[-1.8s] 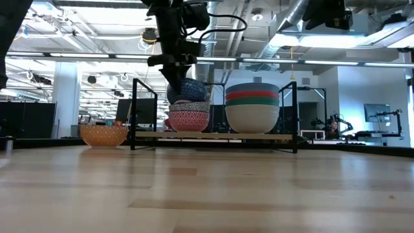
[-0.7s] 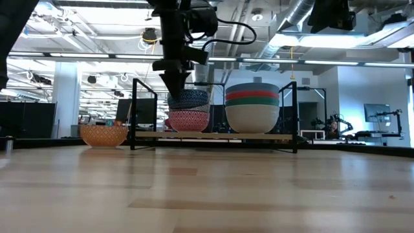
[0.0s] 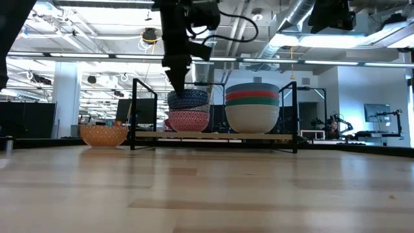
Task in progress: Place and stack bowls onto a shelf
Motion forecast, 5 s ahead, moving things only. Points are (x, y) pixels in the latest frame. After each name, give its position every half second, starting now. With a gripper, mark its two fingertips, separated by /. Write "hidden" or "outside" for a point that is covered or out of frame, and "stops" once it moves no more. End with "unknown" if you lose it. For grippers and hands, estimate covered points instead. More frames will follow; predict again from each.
orange patterned bowl: (104, 136) (104, 136) (104, 136) (104, 136) (104, 136) (104, 136) (104, 136) (107, 135) (122, 118) (147, 83) (173, 65)
left gripper: (179, 97)/(181, 95) (183, 104)/(184, 101) (183, 102)/(184, 99) (157, 75)/(160, 73) (117, 62)/(121, 60) (75, 103)/(88, 105) (79, 121)/(90, 122) (87, 130)/(93, 129) (104, 114)/(108, 112) (130, 81)/(134, 79) (156, 64)/(159, 61)
right gripper: (307, 24)/(311, 33) (308, 23)/(311, 32) (307, 22)/(311, 31) (301, 22)/(305, 30) (292, 25)/(296, 33) (279, 36)/(284, 45) (275, 51)/(280, 58) (276, 55)/(282, 62) (275, 52)/(280, 60) (269, 45)/(273, 53) (266, 41)/(269, 49)

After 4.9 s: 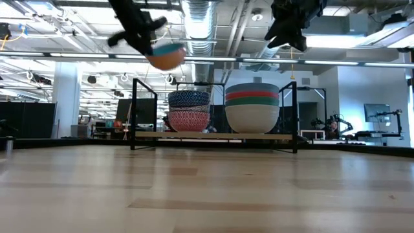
orange patterned bowl: (166, 57) (192, 85) (188, 95) stops
left gripper: (148, 57)/(152, 54) (176, 82)/(179, 80) (171, 90)/(175, 89) (169, 88)/(177, 87) outside outside outside (131, 17)/(131, 14) (112, 26)/(112, 23) (103, 42)/(103, 39) (103, 55)/(103, 52)
right gripper: (265, 39)/(268, 48) (268, 46)/(272, 53) (272, 48)/(275, 56) (272, 47)/(276, 55) outside outside outside (342, 5)/(344, 8) (339, 20)/(340, 22) (335, 33)/(336, 36) (332, 44)/(333, 46)

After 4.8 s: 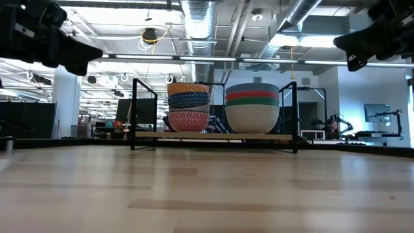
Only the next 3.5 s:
right gripper: (333, 41)/(334, 43) (330, 48)/(331, 51) (326, 55)/(326, 58) (324, 58)/(324, 61) stops

